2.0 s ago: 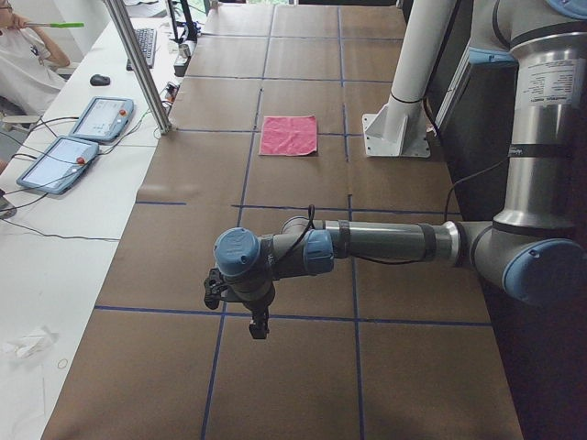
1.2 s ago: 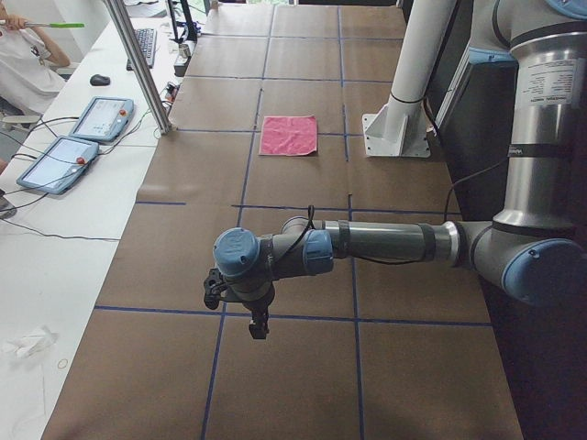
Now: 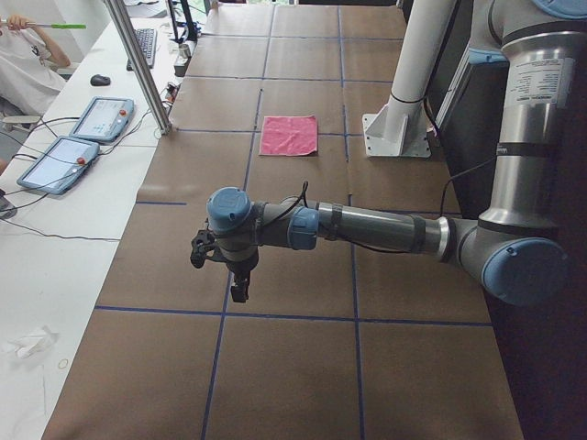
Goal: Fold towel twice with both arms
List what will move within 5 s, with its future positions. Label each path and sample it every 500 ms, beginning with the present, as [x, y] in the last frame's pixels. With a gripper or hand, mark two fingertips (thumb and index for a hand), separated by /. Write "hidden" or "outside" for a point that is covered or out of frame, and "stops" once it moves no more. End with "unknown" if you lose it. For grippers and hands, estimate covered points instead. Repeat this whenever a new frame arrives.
hand on the right: [23, 23]/[30, 24] [23, 23]/[30, 25] [23, 23]/[30, 25] [23, 23]/[30, 24] [22, 23]/[28, 24] [22, 23]/[28, 24] [22, 23]/[28, 24] [21, 23]/[28, 24] [21, 23]/[28, 24] [21, 23]/[25, 24] [19, 24]/[15, 26]
hand on the left: [2, 23]/[5, 27] [1, 24]/[4, 27] outside outside [6, 18]/[9, 13] [8, 20]/[10, 14] [7, 20]/[10, 14] [6, 19]/[8, 13] [4, 18]/[6, 13] stops
robot's left gripper: [245, 295]/[251, 264] [254, 234]/[255, 208] [276, 177]/[271, 158] [295, 154]/[287, 138] [308, 155]/[299, 140] [311, 157]/[304, 145] [312, 157]/[307, 149] [312, 156]/[308, 149] [313, 156]/[309, 150] stops
robot's right gripper: [276, 4]/outside [272, 12]/[271, 6] [266, 23]/[267, 18] [264, 37]/[269, 34] [266, 46]/[273, 43] [267, 48]/[273, 44] [267, 48]/[273, 45] [267, 48]/[273, 45] [267, 48]/[273, 45] [267, 48]/[273, 45] [268, 56]/[274, 51]

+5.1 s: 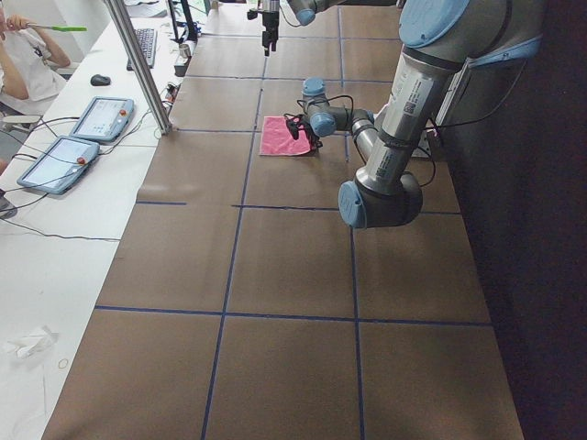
hand on the right: [18, 24]/[14, 27] [13, 21]/[8, 21] [10, 18]/[5, 16] [15, 16]/[8, 14] [19, 14]/[11, 12] [22, 13]/[12, 12] [20, 15]/[11, 14] stops
hand on the left: [2, 18]/[3, 11] [14, 28]/[17, 23] [26, 39]/[31, 37] [39, 54]/[45, 52] [53, 69]/[59, 68] [62, 81]/[68, 80] [60, 84]/[66, 83] [59, 88]/[65, 86] [58, 91]/[63, 89] stops
robot's left gripper: [312, 151]/[312, 151] [312, 150]/[312, 150] [312, 150]/[311, 149] [311, 149]/[311, 149] [311, 149]/[311, 149] [311, 149]/[311, 149] [311, 149]/[311, 149] [311, 148]/[311, 147] [303, 146]/[303, 146] [291, 147]/[291, 146] [284, 145]/[284, 145]
robot's right gripper: [268, 59]/[275, 54] [279, 89]/[287, 84] [295, 111]/[304, 104] [305, 121]/[313, 113] [307, 123]/[315, 114] [311, 121]/[313, 119] [312, 120]/[312, 120] [310, 113]/[311, 113] [304, 111]/[305, 111] [294, 109]/[294, 109] [281, 110]/[281, 110]

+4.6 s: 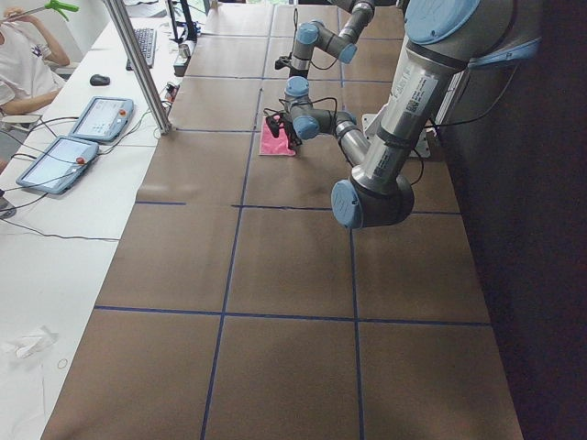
hand on the right: [14, 16]/[6, 16] [15, 15]/[7, 15] [16, 15]/[8, 14] [17, 15]/[9, 13] [19, 11]/[11, 8] [22, 8]/[15, 3] [29, 8]/[23, 2] [37, 8]/[32, 1] [48, 7]/[48, 2] [59, 7]/[64, 4] [61, 6]/[67, 4]
robot's left gripper: [291, 147]/[290, 146] [283, 145]/[283, 145] [274, 147]/[274, 147] [260, 153]/[254, 143] [257, 153]/[248, 137] [275, 142]/[264, 127] [286, 144]/[275, 133] [290, 148]/[280, 139] [290, 151]/[281, 145] [288, 150]/[283, 146] [286, 145]/[286, 144]
robot's right gripper: [292, 109]/[292, 109] [279, 110]/[279, 110] [268, 110]/[268, 110] [254, 107]/[255, 107] [242, 101]/[254, 95] [239, 90]/[251, 83] [241, 78]/[251, 71] [243, 73]/[253, 66] stops

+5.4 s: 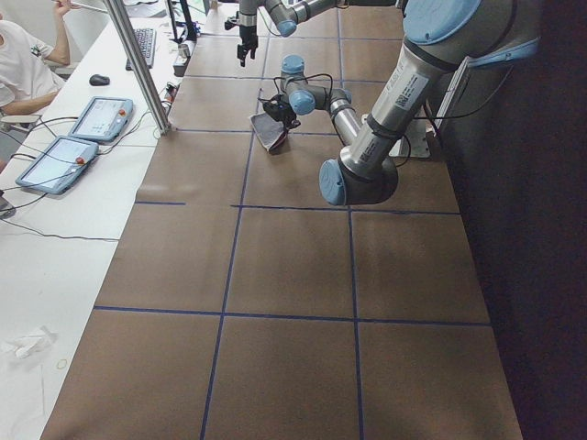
pink and grey towel: [270, 130] [267, 126] [264, 122] stops
hand on the right: [61, 5]/[67, 5] [60, 6]/[64, 6] [54, 4]/[52, 1] [44, 3]/[39, 0] [40, 3]/[37, 0] [44, 3]/[44, 1] [47, 4]/[50, 2] [49, 4]/[54, 2] [49, 4]/[55, 3] [47, 4]/[52, 2] [45, 4]/[47, 1]
robot's left gripper: [287, 132]/[286, 132] [277, 117]/[277, 117] [266, 110]/[266, 110] [262, 104]/[262, 104] [261, 104]/[261, 104] [262, 103]/[259, 99] [264, 104]/[254, 90] [262, 115]/[251, 100] [263, 138]/[257, 120] [252, 193]/[250, 170] [240, 274]/[244, 244]
robot's right gripper: [246, 69]/[255, 61] [254, 57]/[261, 50] [258, 50]/[263, 43] [259, 50]/[264, 42] [259, 50]/[264, 42] [259, 50]/[264, 42] [258, 49]/[263, 42] [258, 45]/[262, 37] [264, 26]/[264, 18] [272, 11]/[271, 3] [279, 13]/[279, 6]

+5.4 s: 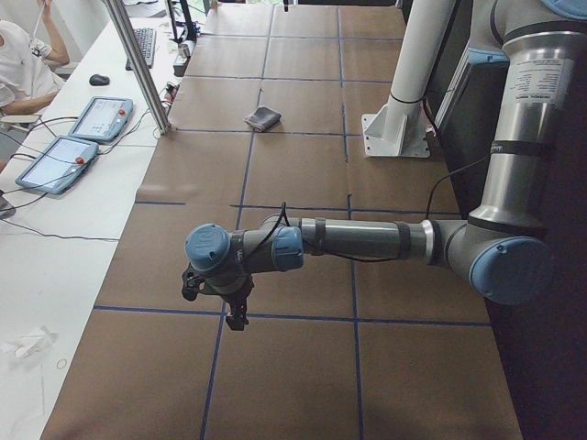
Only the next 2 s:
robot's left gripper: [246, 321]/[252, 287] [255, 332]/[260, 298] stops
robot's right gripper: [288, 14]/[288, 8] [290, 5]/[291, 0] [290, 1]/outside stops

